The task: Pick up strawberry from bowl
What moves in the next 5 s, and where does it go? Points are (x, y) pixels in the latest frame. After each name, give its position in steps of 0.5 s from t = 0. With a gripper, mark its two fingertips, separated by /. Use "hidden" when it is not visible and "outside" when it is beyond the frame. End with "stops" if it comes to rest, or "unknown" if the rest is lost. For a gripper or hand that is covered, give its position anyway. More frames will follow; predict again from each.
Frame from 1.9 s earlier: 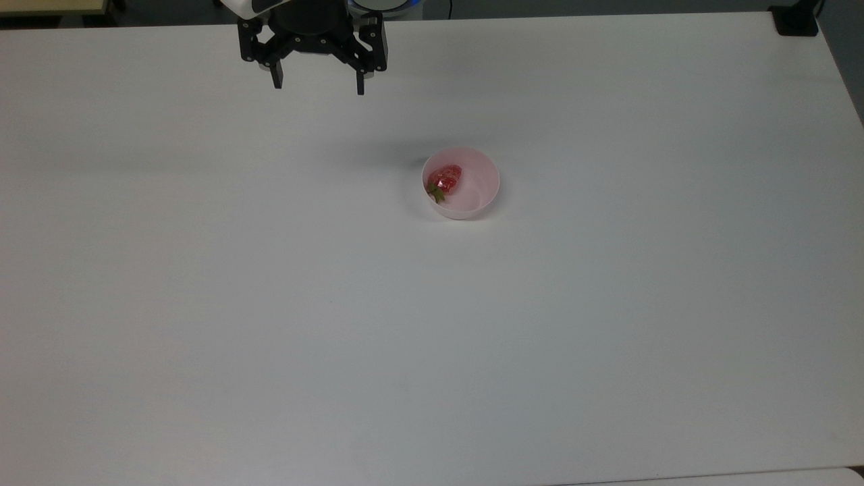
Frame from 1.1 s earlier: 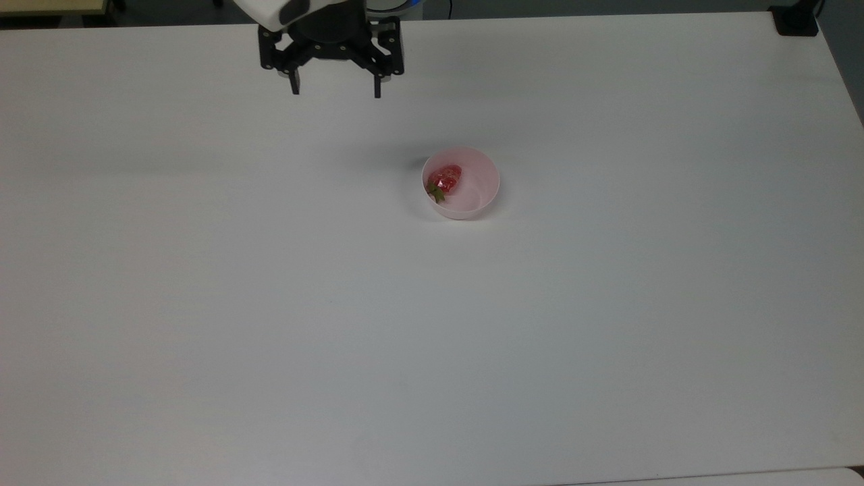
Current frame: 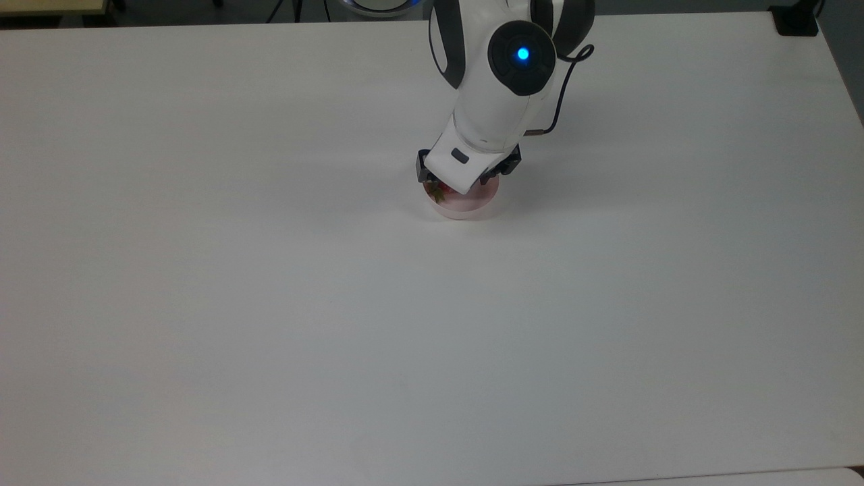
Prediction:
red strawberry: (444, 182) (444, 182) hidden hidden hidden hidden hidden (429, 144) hidden hidden hidden
translucent pink bowl: (462, 184) (461, 183) (455, 174) (455, 174) (458, 181) (455, 181) (448, 167) (436, 161) (435, 162) stops
gripper: (437, 182)/(483, 179) (439, 192)/(482, 188) (453, 195)/(472, 193) (451, 195)/(474, 193) (429, 172)/(484, 168) (427, 171)/(481, 167) (435, 172)/(468, 169) (445, 172)/(456, 171) (422, 170)/(458, 160) (406, 169)/(452, 144) (408, 167)/(432, 151)

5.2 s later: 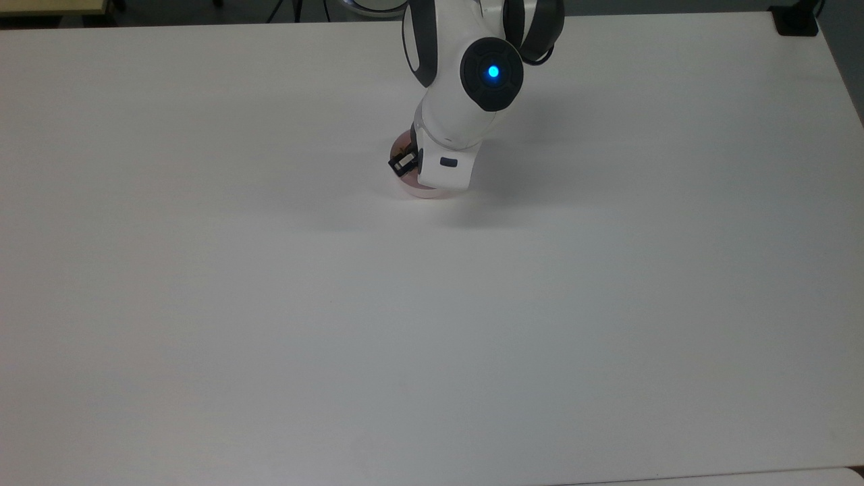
red strawberry: hidden hidden hidden (417, 158) (413, 159) (410, 161) (411, 163) (417, 168) (428, 175) stops

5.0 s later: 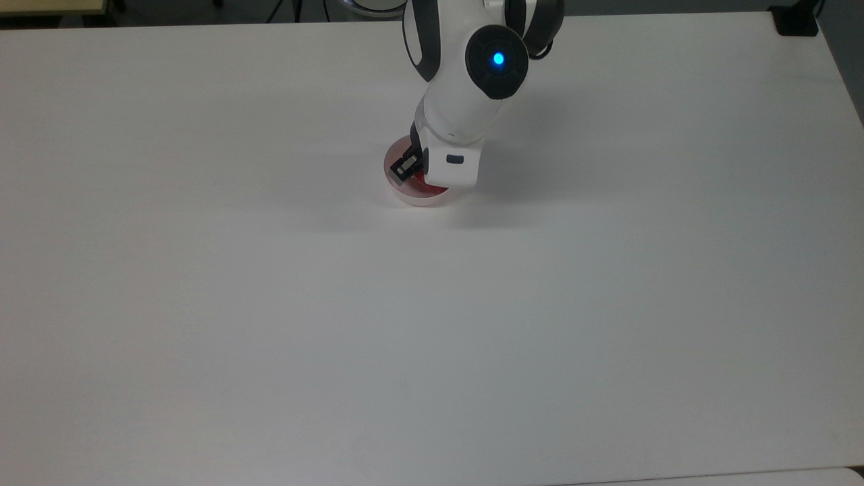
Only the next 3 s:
red strawberry: (428, 178) (427, 179) (427, 178) (429, 160) (319, 190) (220, 243) (207, 254)
gripper: (405, 176)/(431, 153) (409, 187)/(435, 166) (414, 184)/(432, 170) (419, 162)/(438, 148) (315, 183)/(341, 174) (203, 245)/(230, 242) (176, 246)/(237, 245)

